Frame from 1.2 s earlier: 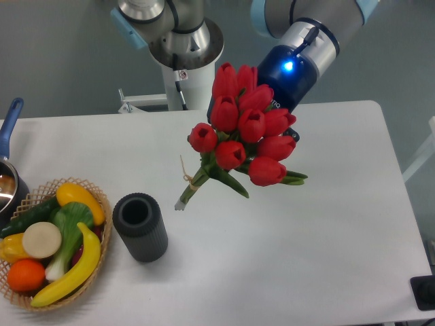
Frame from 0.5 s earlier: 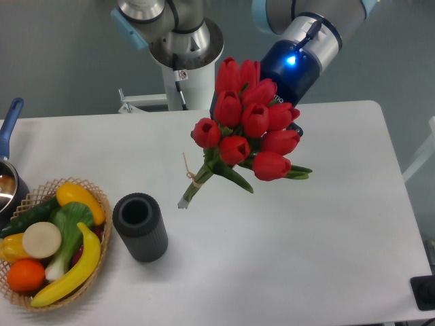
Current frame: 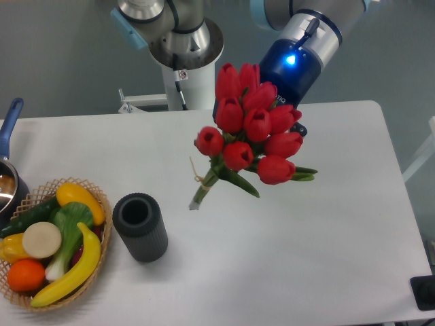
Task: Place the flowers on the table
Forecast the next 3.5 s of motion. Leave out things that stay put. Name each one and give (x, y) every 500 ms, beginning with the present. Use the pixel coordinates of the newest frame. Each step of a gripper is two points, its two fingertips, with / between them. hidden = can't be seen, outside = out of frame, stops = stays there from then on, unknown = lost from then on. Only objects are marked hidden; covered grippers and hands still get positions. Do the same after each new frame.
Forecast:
red tulip bouquet: (251, 132) (273, 146) (295, 160) (317, 174) (315, 186) (313, 199) (311, 207) (311, 207)
dark ribbed cylindrical vase: (140, 227) (140, 227) (140, 227) (140, 227) (143, 237) (146, 247) stops
gripper: (234, 171)/(210, 156) (278, 188)/(254, 179) (310, 182)/(289, 180) (324, 168)/(305, 167) (325, 172)/(309, 170) (319, 182)/(304, 180) (325, 187)/(300, 184) (352, 180)/(313, 176)

